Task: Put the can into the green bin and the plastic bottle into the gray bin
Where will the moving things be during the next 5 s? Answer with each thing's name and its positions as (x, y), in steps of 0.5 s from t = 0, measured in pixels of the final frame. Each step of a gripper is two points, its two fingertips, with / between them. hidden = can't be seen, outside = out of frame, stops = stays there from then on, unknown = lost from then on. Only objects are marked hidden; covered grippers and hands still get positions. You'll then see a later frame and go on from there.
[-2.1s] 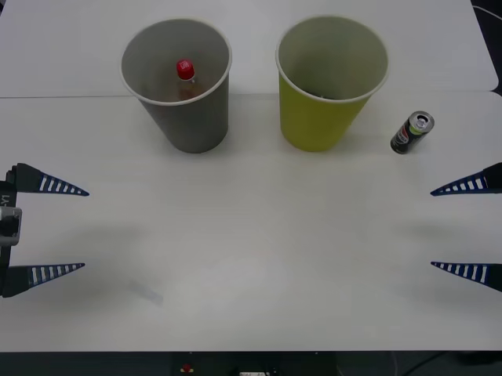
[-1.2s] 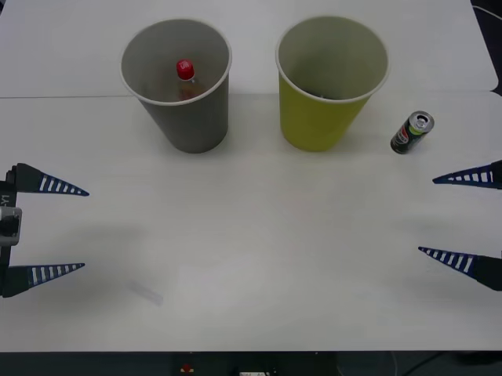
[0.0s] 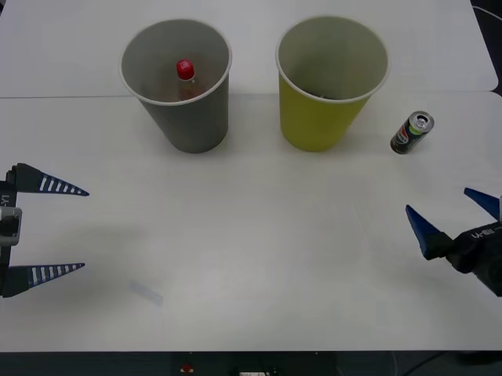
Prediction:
black Pepsi can: (413, 132) (413, 132) (413, 132) (413, 132) (413, 132) (413, 132) (412, 132) (411, 131) (418, 127) (426, 123) (444, 123)
robot's right gripper: (411, 208)/(464, 191) (409, 198)/(460, 190) (407, 183)/(454, 180) (406, 163)/(453, 163) (396, 145)/(441, 147) (388, 129)/(432, 133) (384, 122)/(428, 126) (399, 123)/(413, 124) (405, 119)/(409, 119) (412, 115)/(416, 114) (430, 117)/(434, 116)

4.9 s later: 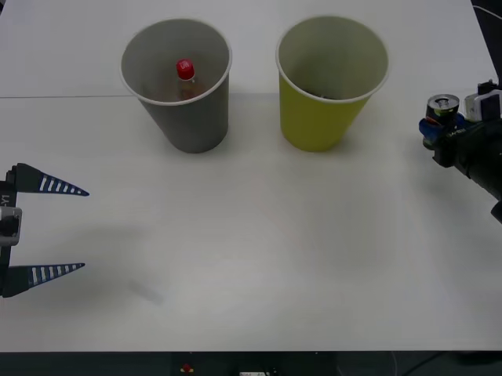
black Pepsi can: (439, 122) (468, 126) (482, 114) (471, 79) (441, 51) (397, 36) (359, 30) (339, 55) (327, 92) (325, 105) (325, 105)
robot's right gripper: (427, 117)/(430, 115) (456, 122)/(459, 121) (459, 116)/(463, 114) (453, 78)/(457, 76) (422, 48)/(425, 46) (381, 36)/(385, 33) (340, 32)/(343, 30) (325, 40)/(343, 24) (326, 47)/(364, 13) (367, 51)/(401, 11) (422, 78)/(446, 28)

